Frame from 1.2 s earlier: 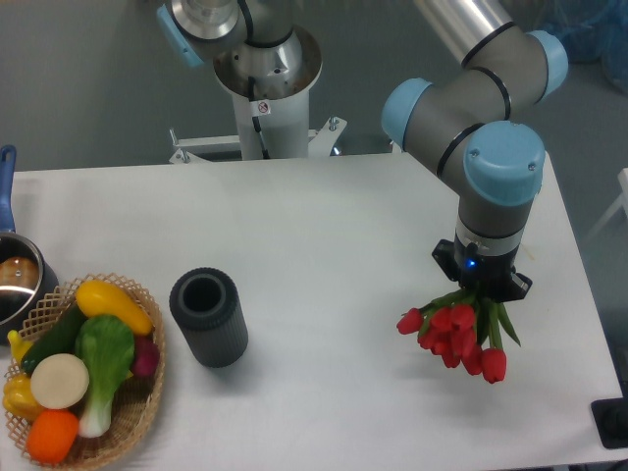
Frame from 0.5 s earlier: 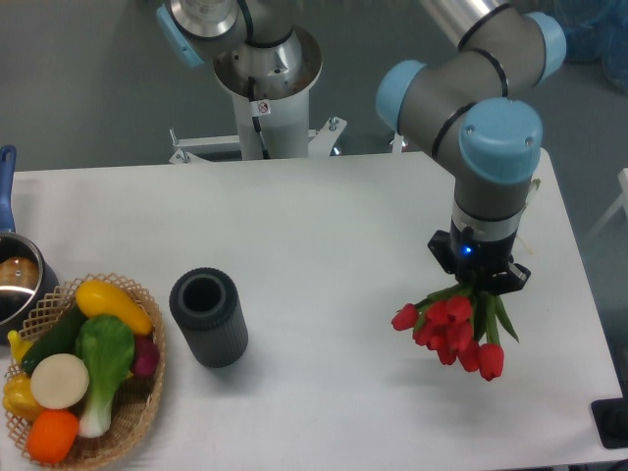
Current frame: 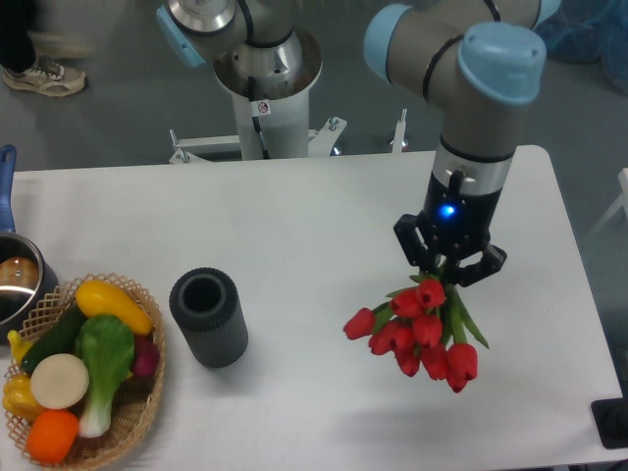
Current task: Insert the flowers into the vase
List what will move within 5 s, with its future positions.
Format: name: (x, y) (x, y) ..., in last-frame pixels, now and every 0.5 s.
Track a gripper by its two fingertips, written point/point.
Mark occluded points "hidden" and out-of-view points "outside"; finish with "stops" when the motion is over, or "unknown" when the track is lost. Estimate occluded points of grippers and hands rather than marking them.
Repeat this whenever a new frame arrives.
red tulip bouquet: (427, 318) (355, 329) (272, 326) (237, 314) (202, 302) (172, 294) (163, 299) (155, 303) (154, 304) (154, 307) (157, 310)
gripper: (436, 295)/(436, 295) (373, 307)/(373, 307) (292, 311)/(292, 311) (231, 305)/(231, 305) (207, 289)/(207, 289) (188, 286)/(188, 286) (178, 287)/(178, 286) (172, 295)/(171, 293) (169, 298)/(167, 296) (170, 301)/(168, 297) (176, 311)/(171, 303)

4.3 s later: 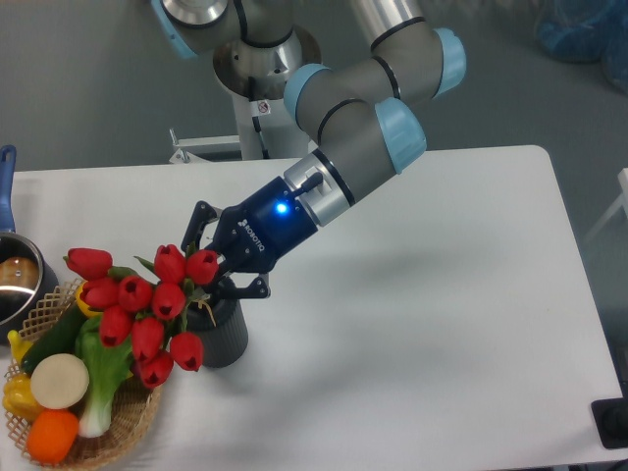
red tulip bouquet: (153, 305) (156, 308) (158, 311) (162, 310) (166, 304) (197, 294) (242, 286) (235, 293) (221, 298) (216, 299) (216, 299)
dark ribbed cylindrical vase: (209, 318) (212, 319) (214, 320) (215, 319) (213, 316) (213, 315) (224, 333) (221, 342) stops
gripper: (169, 299)/(167, 296) (174, 308)/(170, 303) (178, 314)/(172, 304) (178, 310)/(171, 298) (185, 308)/(176, 293) (210, 312)/(189, 279) (249, 294)/(211, 248) (263, 290)/(223, 244) (261, 289)/(220, 243) (314, 277)/(270, 241) (429, 257)/(376, 234)

